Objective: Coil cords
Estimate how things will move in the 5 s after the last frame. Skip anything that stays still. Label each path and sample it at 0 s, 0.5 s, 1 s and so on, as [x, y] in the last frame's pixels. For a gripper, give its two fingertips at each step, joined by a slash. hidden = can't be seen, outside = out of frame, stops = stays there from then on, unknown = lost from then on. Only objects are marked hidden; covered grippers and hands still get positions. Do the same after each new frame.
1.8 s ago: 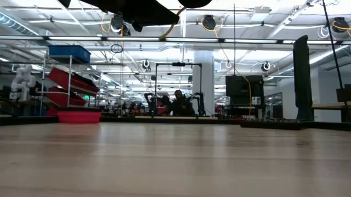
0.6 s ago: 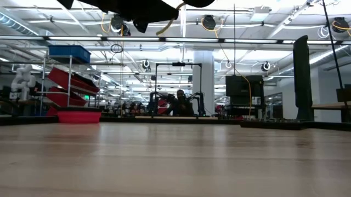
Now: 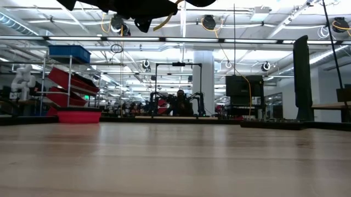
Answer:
yellow cord: [173, 13] [173, 13] [173, 14] hidden hidden hidden hidden [196, 2] hidden hidden hidden
robot's left gripper: [175, 10]/[175, 10] [174, 11]/[174, 11] [174, 12]/[174, 12] [170, 22]/[170, 22] [170, 27]/[167, 21] [165, 19]/[161, 9] outside outside outside outside outside

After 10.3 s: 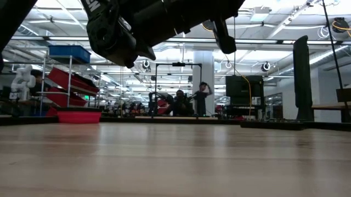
robot's left gripper: outside outside outside outside outside outside outside [253, 2]/[253, 1] [258, 16]/[253, 2] [254, 33]/[250, 18] [226, 4]/outside

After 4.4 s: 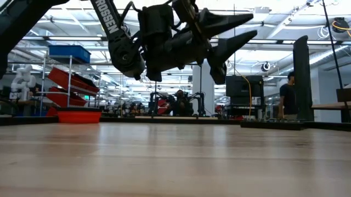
robot's left gripper: [256, 31]/[252, 17] [231, 9]/outside outside outside outside outside outside outside outside outside outside

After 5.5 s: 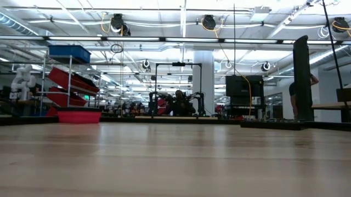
black spool: hidden hidden hidden hidden hidden hidden hidden hidden hidden [204, 1] [189, 38]
yellow cord: hidden hidden hidden hidden hidden hidden hidden hidden hidden [205, 1] [177, 40]
robot's left gripper: outside outside outside outside outside outside outside outside outside outside [177, 40]/[177, 40]

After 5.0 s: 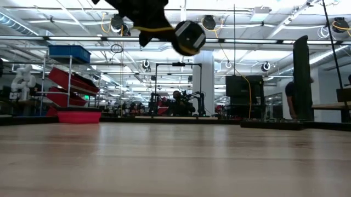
black spool: [189, 38] [171, 67] [166, 99] [171, 102] [177, 105] [182, 108] [172, 102] [164, 106] [163, 117] [167, 120] [172, 121]
yellow cord: [177, 40] [163, 70] [164, 104] [167, 105] [170, 105] [173, 106] [166, 99] [160, 101] [161, 114] [165, 120] [168, 122]
robot's left gripper: [177, 40]/[177, 40] [161, 69]/[161, 69] [158, 107]/[157, 106] [169, 111]/[169, 111] [174, 102]/[174, 102] [172, 105]/[172, 105] [163, 93]/[163, 93] [159, 92]/[159, 93] [156, 108]/[156, 109] [160, 106]/[158, 113] [161, 96]/[157, 108]
robot's right gripper: outside outside outside outside outside outside [211, 54]/[210, 52] [216, 72]/[215, 69] [255, 68]/[252, 69] [248, 50]/[246, 53] [250, 49]/[247, 52]

